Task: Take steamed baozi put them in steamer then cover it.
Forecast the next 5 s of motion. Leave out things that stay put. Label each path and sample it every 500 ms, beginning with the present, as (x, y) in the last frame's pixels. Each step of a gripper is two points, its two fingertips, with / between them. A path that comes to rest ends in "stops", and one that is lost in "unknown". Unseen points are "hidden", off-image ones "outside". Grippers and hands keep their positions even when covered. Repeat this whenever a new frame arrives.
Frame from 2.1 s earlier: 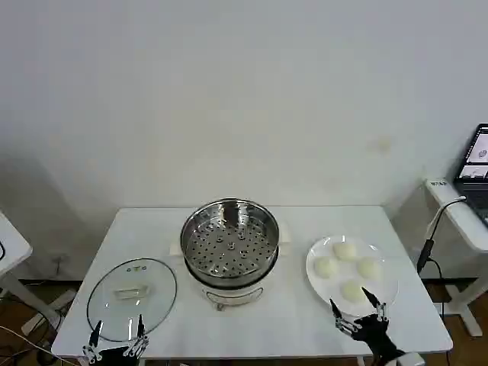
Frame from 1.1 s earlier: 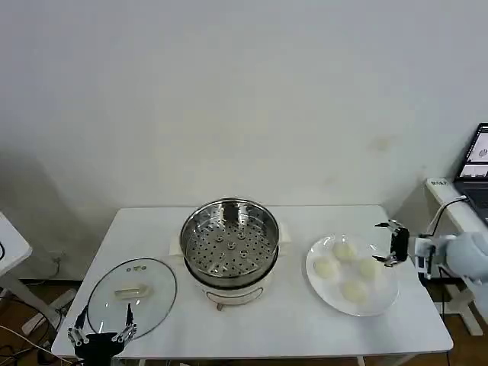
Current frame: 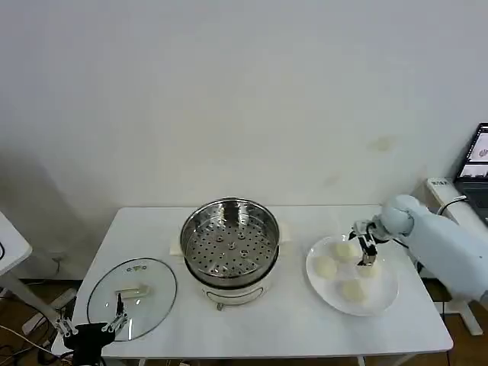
white steamed baozi: (345, 251) (345, 251) (345, 251) (343, 229) (300, 204) (263, 186) (249, 200) (235, 214) (226, 222) stops
robot's left gripper: (83, 290)/(120, 288) (81, 292)/(119, 290) (82, 293)/(120, 290) (88, 295)/(124, 293) (90, 297)/(125, 294) (89, 299)/(124, 296) (83, 308)/(117, 301) (83, 309)/(116, 302) (83, 310)/(117, 302) (89, 309)/(123, 302) (95, 300)/(128, 295)
robot's right gripper: (354, 264)/(347, 243) (350, 263)/(344, 244) (348, 261)/(344, 246) (346, 237)/(341, 221) (311, 192)/(304, 175) (258, 200)/(246, 185) (243, 214)/(227, 204) (236, 222)/(219, 216) (239, 227)/(216, 222) (245, 202)/(222, 190) (311, 210)/(297, 188)

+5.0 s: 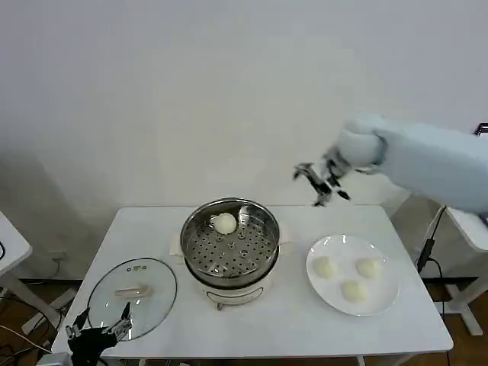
white steamed baozi: (326, 267) (326, 267) (326, 267) (326, 267) (325, 253) (323, 226) (262, 201) (216, 232) (206, 242) (205, 244) (206, 247)
robot's left gripper: (95, 300)/(128, 295) (93, 292)/(128, 289) (91, 293)/(126, 290) (89, 293)/(125, 290) (89, 293)/(124, 289) (90, 286)/(125, 283) (85, 278)/(121, 275) (73, 276)/(109, 272) (73, 276)/(109, 272) (74, 276)/(110, 273) (79, 276)/(115, 273)
robot's right gripper: (311, 210)/(297, 188) (339, 260)/(330, 236) (333, 278)/(327, 255) (329, 280)/(323, 258) (327, 276)/(323, 260) (321, 236)/(316, 218) (259, 216)/(254, 196) (215, 246)/(211, 226) (205, 254)/(203, 235) (203, 257)/(201, 233) (210, 244)/(206, 219)

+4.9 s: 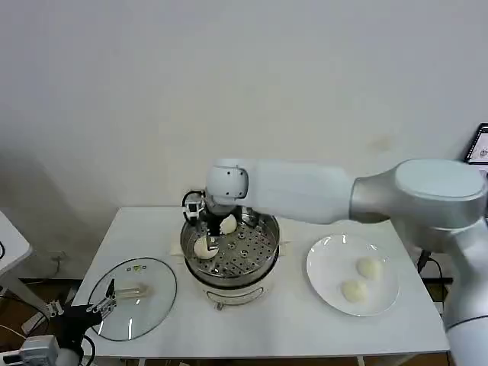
white steamed baozi: (354, 290) (354, 290) (354, 290) (354, 290) (354, 290) (352, 285) (345, 260) (337, 235) (291, 207) (248, 228) (235, 254)
robot's left gripper: (77, 276)/(113, 273) (89, 278)/(124, 276) (94, 283)/(129, 282) (96, 285)/(130, 284) (97, 285)/(131, 284) (95, 284)/(129, 284) (94, 282)/(129, 282) (93, 281)/(128, 280) (85, 281)/(120, 280) (73, 284)/(109, 282) (65, 287)/(102, 283)
robot's right gripper: (205, 249)/(202, 224) (266, 219)/(258, 194) (343, 246)/(332, 222) (365, 292)/(353, 267) (367, 305)/(356, 281) (359, 305)/(349, 282) (359, 301)/(351, 282) (345, 252)/(338, 234) (292, 213)/(283, 194) (249, 239)/(234, 223) (245, 262)/(226, 251)

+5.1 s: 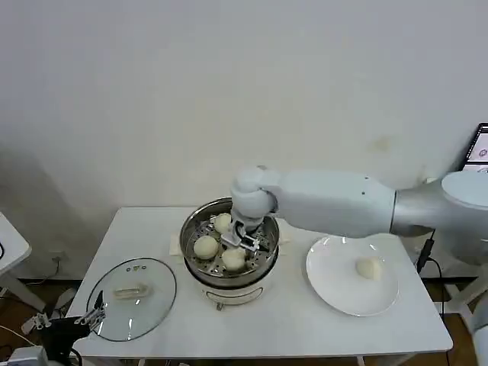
white steamed baozi: (369, 268) (369, 268) (369, 268) (369, 268) (369, 268) (369, 268) (369, 268) (369, 268) (369, 263) (355, 234) (299, 203)
robot's left gripper: (64, 288)/(101, 284) (64, 287)/(101, 284) (66, 285)/(103, 281) (74, 278)/(110, 276) (83, 275)/(118, 275) (79, 279)/(116, 278) (77, 283)/(114, 282) (78, 284)/(114, 283) (79, 281)/(115, 281) (79, 277)/(116, 276) (81, 272)/(117, 271)
robot's right gripper: (243, 266)/(224, 256) (245, 275)/(220, 264) (245, 255)/(221, 242) (281, 217)/(266, 196) (354, 241)/(345, 218) (377, 270)/(370, 247) (373, 278)/(366, 256) (370, 280)/(365, 261) (371, 279)/(366, 260) (360, 245)/(354, 226) (295, 214)/(289, 192)

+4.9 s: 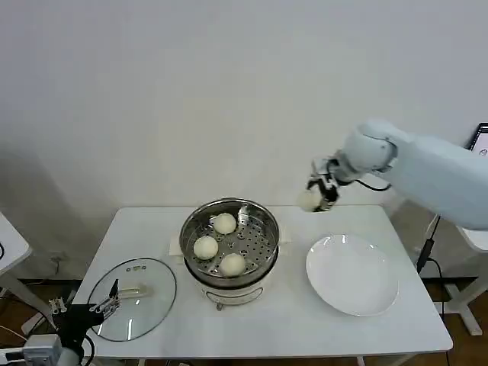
white steamed baozi: (310, 200) (255, 215) (247, 227) (248, 231) stops
robot's left gripper: (81, 273)/(117, 273) (78, 269)/(115, 268) (76, 268)/(113, 267) (73, 267)/(111, 266) (73, 268)/(110, 267) (74, 266)/(111, 265) (76, 266)/(113, 265) (75, 262)/(112, 262) (82, 254)/(115, 264) (119, 273)/(136, 290) (127, 280)/(136, 298)
robot's right gripper: (310, 213)/(304, 192) (257, 229)/(251, 206) (247, 241)/(243, 220) (250, 244)/(246, 224) (251, 247)/(246, 224) (251, 237)/(246, 214) (251, 222)/(251, 195) (258, 200)/(272, 174) (327, 213)/(354, 201) (383, 234)/(415, 230) (398, 247)/(431, 245)

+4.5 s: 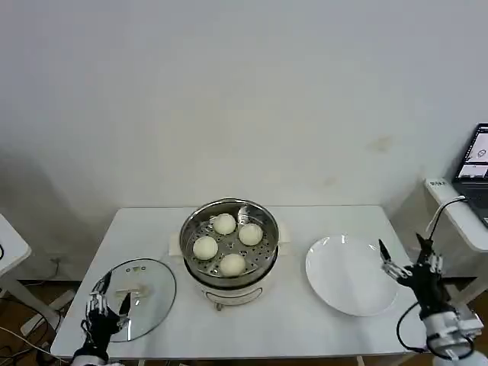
glass lid with cream handle: (132, 299) (132, 299) (132, 299) (132, 299) (132, 299) (127, 293) (123, 287) (110, 267) (119, 244) (157, 227) (197, 224)
robot's left gripper: (119, 273)/(136, 290) (127, 280)/(136, 298) (125, 277)/(131, 295) (123, 270)/(129, 287) (127, 272)/(128, 273) (131, 272)/(131, 272) (126, 266)/(126, 266) (100, 244)/(100, 244) (110, 214)/(110, 214) (152, 200)/(152, 200) (194, 195)/(194, 195)
robot's right gripper: (383, 234)/(415, 230) (398, 247)/(431, 245) (398, 255)/(431, 253) (393, 262)/(425, 261) (392, 265)/(424, 264) (390, 266)/(422, 264) (387, 264)/(419, 263) (380, 260)/(411, 257) (369, 260)/(399, 255) (357, 265)/(386, 259) (350, 273)/(378, 266)

